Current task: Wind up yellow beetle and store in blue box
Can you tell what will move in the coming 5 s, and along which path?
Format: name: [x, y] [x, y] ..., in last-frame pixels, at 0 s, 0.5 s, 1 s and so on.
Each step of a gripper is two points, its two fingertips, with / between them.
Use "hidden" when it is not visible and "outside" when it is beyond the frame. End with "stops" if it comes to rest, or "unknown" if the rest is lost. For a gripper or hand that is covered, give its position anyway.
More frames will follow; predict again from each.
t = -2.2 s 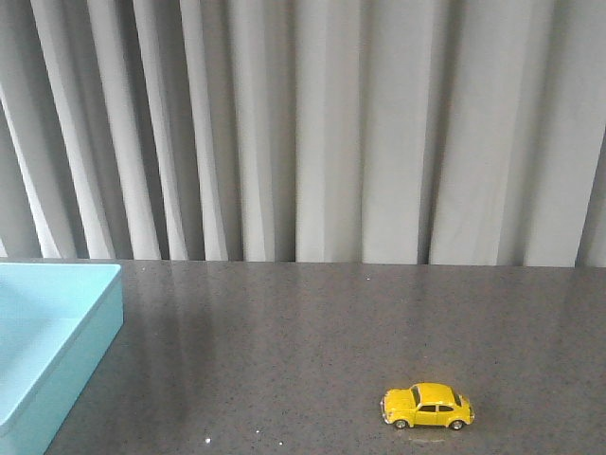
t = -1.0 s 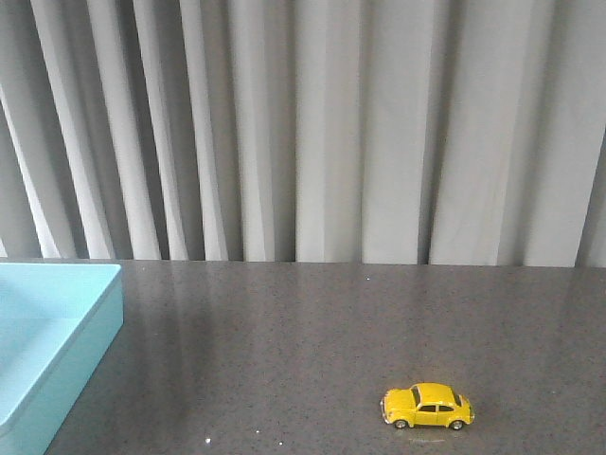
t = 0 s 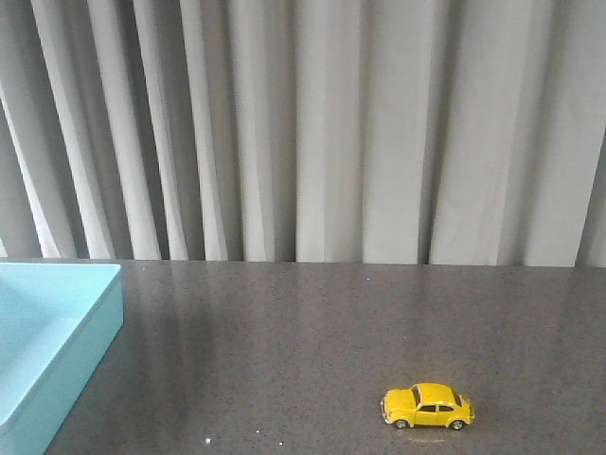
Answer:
yellow toy beetle car: [427, 406] [427, 406] [427, 406] [427, 406] [427, 406] [427, 406] [427, 406] [423, 406] [467, 404] [522, 401] [573, 399]
right gripper: outside outside outside outside [522, 438]/[590, 443] [442, 389]/[506, 387] [416, 393]/[474, 392] [409, 403]/[465, 402] [453, 403]/[508, 402] [510, 399]/[563, 399] [565, 398]/[604, 398]

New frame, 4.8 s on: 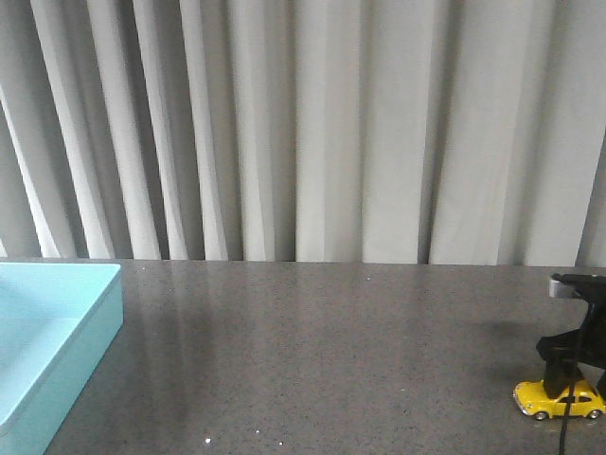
yellow toy beetle car: [561, 400] [579, 399] [493, 401] [282, 407] [131, 416] [127, 416] [126, 416] [126, 416] [126, 416] [124, 422] [90, 402]
left gripper: outside outside outside outside outside outside [15, 426]/[42, 397] [90, 426]/[118, 407] [118, 440]/[138, 417] [123, 441]/[128, 417] [91, 415]/[90, 397]
right gripper: [551, 398]/[604, 398] [575, 394]/[604, 394] [571, 356]/[604, 356] [552, 279]/[604, 277] [597, 438]/[604, 441] outside outside outside outside outside outside

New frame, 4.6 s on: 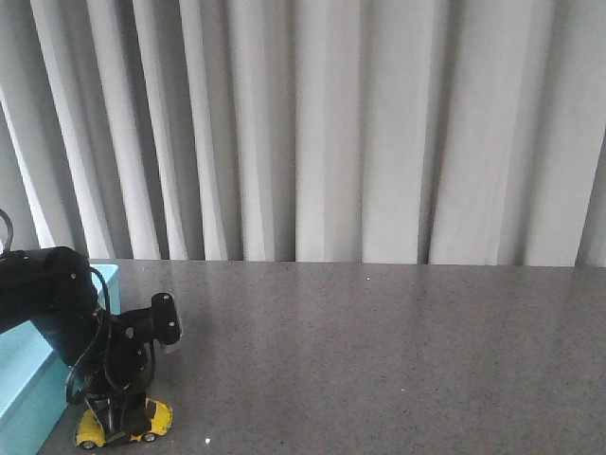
yellow toy beetle car: [123, 423] [83, 398] [43, 373] [4, 348] [8, 373] stops
left gripper: [123, 441]/[125, 417] [84, 410]/[83, 393] [45, 379]/[41, 368] [6, 349]/[0, 344] [20, 334]/[0, 331] [53, 304]/[15, 301] [83, 317]/[40, 316] outside outside outside outside

